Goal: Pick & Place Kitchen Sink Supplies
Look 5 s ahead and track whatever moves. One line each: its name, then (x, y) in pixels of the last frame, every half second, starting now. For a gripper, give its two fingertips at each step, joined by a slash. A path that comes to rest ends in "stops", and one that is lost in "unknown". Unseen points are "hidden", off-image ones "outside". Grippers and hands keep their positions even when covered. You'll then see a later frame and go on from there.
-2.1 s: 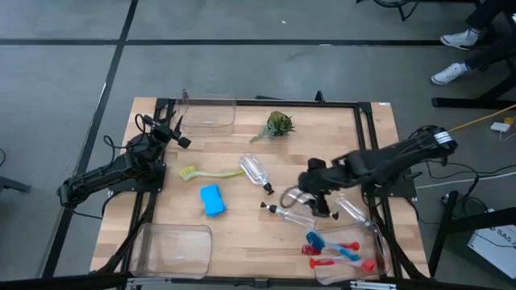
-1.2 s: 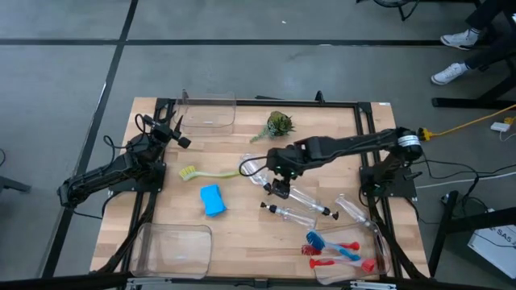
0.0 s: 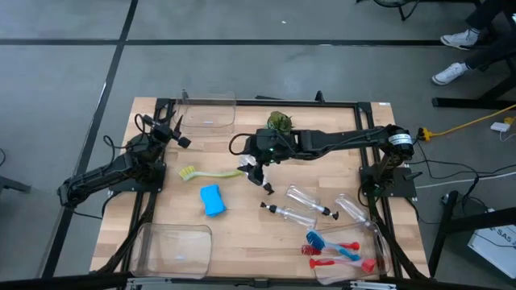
yellow-green dish brush: (210, 173) (210, 173) (210, 173) (210, 173) (210, 173) (210, 173) (210, 173) (211, 173) (209, 168) (217, 149) (227, 139)
robot's left gripper: (177, 112)/(183, 116) (187, 117)/(192, 121) (203, 144)/(204, 150) (203, 144)/(203, 148) (205, 161)/(204, 166) (209, 170)/(209, 176) (206, 170)/(206, 176) (203, 175)/(203, 179) (205, 173)/(205, 175) (217, 154)/(218, 156) (231, 149)/(231, 151)
robot's right gripper: (238, 167)/(242, 153) (239, 168)/(243, 153) (240, 167)/(244, 152) (239, 167)/(244, 153) (241, 165)/(247, 152) (250, 166)/(255, 153) (261, 166)/(265, 152) (260, 166)/(264, 151) (255, 167)/(259, 153) (243, 158)/(247, 143) (232, 141)/(237, 128)

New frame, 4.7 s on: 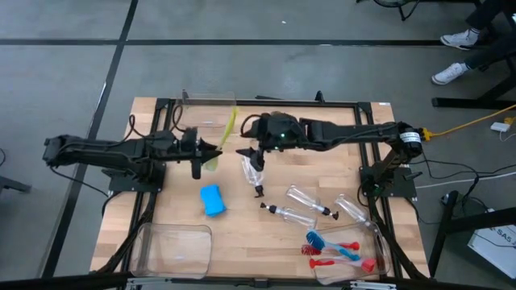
yellow-green dish brush: (222, 141) (230, 138) (241, 137) (261, 155) (280, 194) (327, 211) (346, 227) (347, 236) (345, 242) stops
robot's left gripper: (223, 149)/(223, 151) (235, 149)/(235, 151) (236, 144)/(237, 149) (233, 133)/(236, 141) (234, 134)/(236, 141) (234, 142)/(236, 149) (235, 150)/(236, 158) (236, 151)/(236, 159) (236, 151)/(236, 159) (235, 152)/(236, 160) (235, 157)/(234, 165)
robot's right gripper: (237, 149)/(242, 135) (231, 138)/(236, 125) (234, 133)/(235, 129) (257, 149)/(258, 146) (272, 193)/(272, 190) (321, 206)/(322, 202) (335, 221)/(337, 217) (335, 233)/(336, 229) (347, 245)/(350, 236) (332, 236)/(339, 223) (311, 201)/(318, 188)

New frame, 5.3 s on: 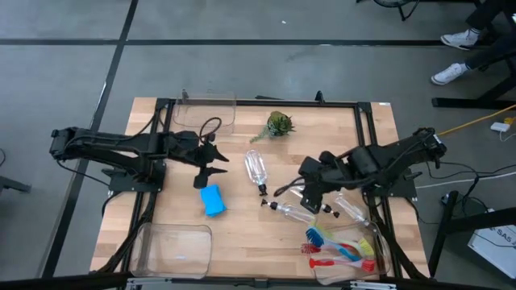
robot's left gripper: (228, 163)/(226, 172) (211, 171)/(210, 179) (209, 173)/(208, 181) (209, 170)/(210, 178) (208, 177)/(210, 183) (206, 181)/(210, 185) (205, 186)/(209, 189) (207, 183)/(209, 188) (209, 184)/(209, 192) (210, 186)/(209, 194) (211, 189)/(211, 191)
robot's right gripper: (300, 191)/(306, 179) (289, 177)/(295, 164) (280, 174)/(283, 162) (308, 161)/(306, 152) (332, 154)/(329, 144) (333, 164)/(330, 152) (325, 173)/(323, 162) stops

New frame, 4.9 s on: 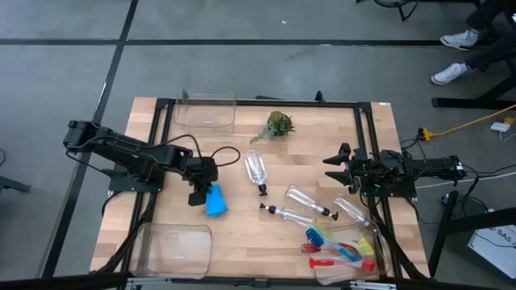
blue sponge: (214, 199) (214, 200) (216, 201) (217, 201) (216, 205) (215, 199) (220, 163) (225, 126) (223, 102) (213, 97) hidden
robot's left gripper: (211, 188)/(211, 192) (212, 190)/(212, 190) (213, 188)/(213, 191) (213, 189)/(213, 196) (211, 196)/(211, 198) (213, 195)/(213, 195) (227, 173)/(227, 173) (229, 125)/(229, 125) (206, 93)/(206, 93) (210, 95)/(210, 95) (220, 108)/(220, 108)

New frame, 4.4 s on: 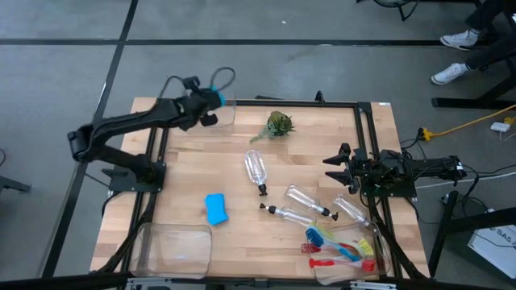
blue sponge: (213, 97) hidden hidden hidden hidden hidden hidden (229, 138) stops
clear plastic bin: (206, 113) (206, 115) (206, 117) (207, 118) (209, 120) stops
robot's left gripper: (207, 93)/(207, 93) (219, 106)/(219, 106) (223, 113)/(223, 113) (224, 127)/(224, 127) (223, 131)/(223, 131) (226, 135)/(226, 136) (225, 132)/(228, 139) (228, 134)/(230, 141) (219, 173)/(218, 180) (212, 192)/(211, 198) (212, 195)/(211, 201)

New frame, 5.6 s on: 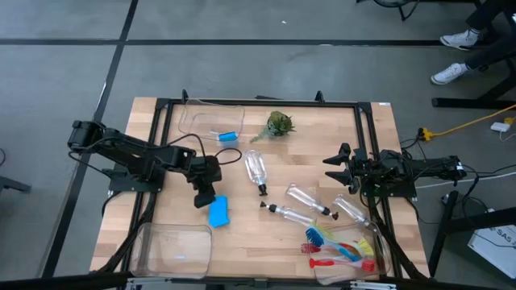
blue sponge: (218, 210) (218, 210) (219, 212) (219, 181) (219, 149) (217, 120) (209, 102) (217, 102) (223, 106) (228, 109) (232, 112)
robot's left gripper: (215, 196)/(215, 201) (213, 199)/(213, 204) (215, 202)/(215, 203) (220, 195)/(220, 195) (220, 160)/(220, 160) (202, 107)/(202, 107) (198, 95)/(198, 95) (208, 101)/(208, 101) (223, 99)/(223, 99) (231, 101)/(231, 101) (228, 104)/(228, 104)

